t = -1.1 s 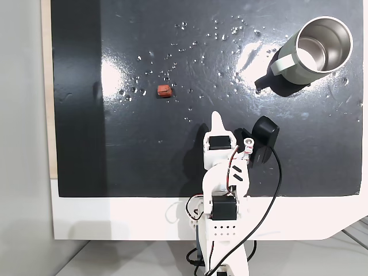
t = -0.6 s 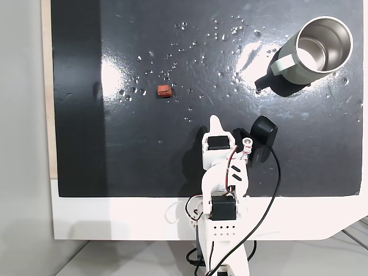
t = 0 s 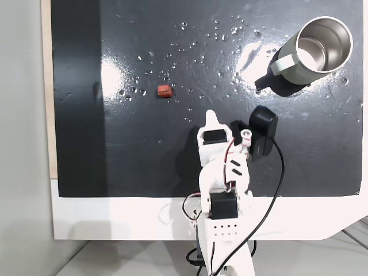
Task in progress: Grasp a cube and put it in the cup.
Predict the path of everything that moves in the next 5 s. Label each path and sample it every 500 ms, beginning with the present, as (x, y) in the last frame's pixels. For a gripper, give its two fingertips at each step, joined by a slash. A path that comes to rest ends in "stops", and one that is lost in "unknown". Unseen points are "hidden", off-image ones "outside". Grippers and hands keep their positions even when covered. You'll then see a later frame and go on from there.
gripper: (213, 111)/(213, 111) (192, 79)/(192, 79) (174, 72)/(174, 72) (168, 80)/(168, 80) (170, 84)/(170, 83) (169, 90)/(171, 70) (167, 98)/(168, 78) (167, 98)/(167, 92) (162, 89)/(162, 86) (166, 72)/(166, 67) (231, 56)/(232, 52)

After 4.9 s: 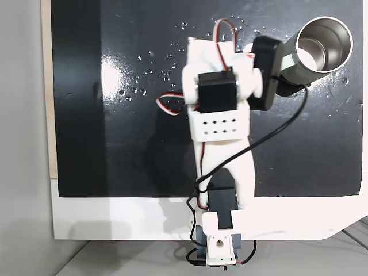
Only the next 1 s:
gripper: (210, 60)/(211, 56) (292, 54)/(294, 49) (327, 55)/(329, 50)

